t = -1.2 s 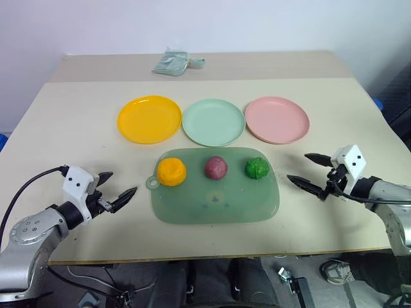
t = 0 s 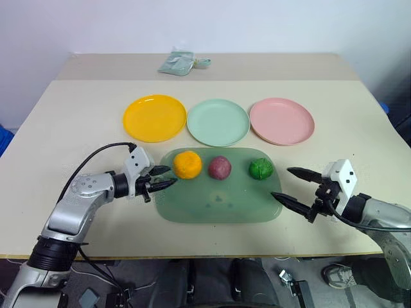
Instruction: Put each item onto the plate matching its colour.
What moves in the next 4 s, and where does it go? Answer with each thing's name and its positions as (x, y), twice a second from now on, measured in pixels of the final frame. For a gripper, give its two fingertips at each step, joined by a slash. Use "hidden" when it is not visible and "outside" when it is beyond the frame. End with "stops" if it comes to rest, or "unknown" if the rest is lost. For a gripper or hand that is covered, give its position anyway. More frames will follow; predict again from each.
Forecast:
yellow toy pumpkin: (187, 165) (192, 163) (190, 156) (174, 138) (152, 118) (152, 119) (148, 120) stops
purple-red round fruit: (220, 167) (220, 167) (220, 167) (220, 167) (220, 167) (222, 158) (258, 134) (283, 130) (288, 132)
green toy cabbage: (261, 169) (261, 169) (261, 169) (261, 169) (261, 169) hidden (258, 167) (259, 168) (244, 147)
left gripper: (171, 168)/(178, 179) (167, 144)/(181, 161) (174, 141)/(190, 161) (170, 128)/(184, 145) (159, 123)/(172, 140) (176, 157)/(188, 184) (186, 170)/(198, 199) (187, 170)/(200, 199) (171, 165)/(186, 190)
right gripper: (286, 169)/(270, 193) (289, 167)/(272, 190) (288, 165)/(270, 188) (278, 156)/(260, 180) (251, 149)/(232, 172) (229, 148)/(214, 165) (262, 121)/(244, 130) (269, 138)/(255, 154) (246, 137)/(237, 154)

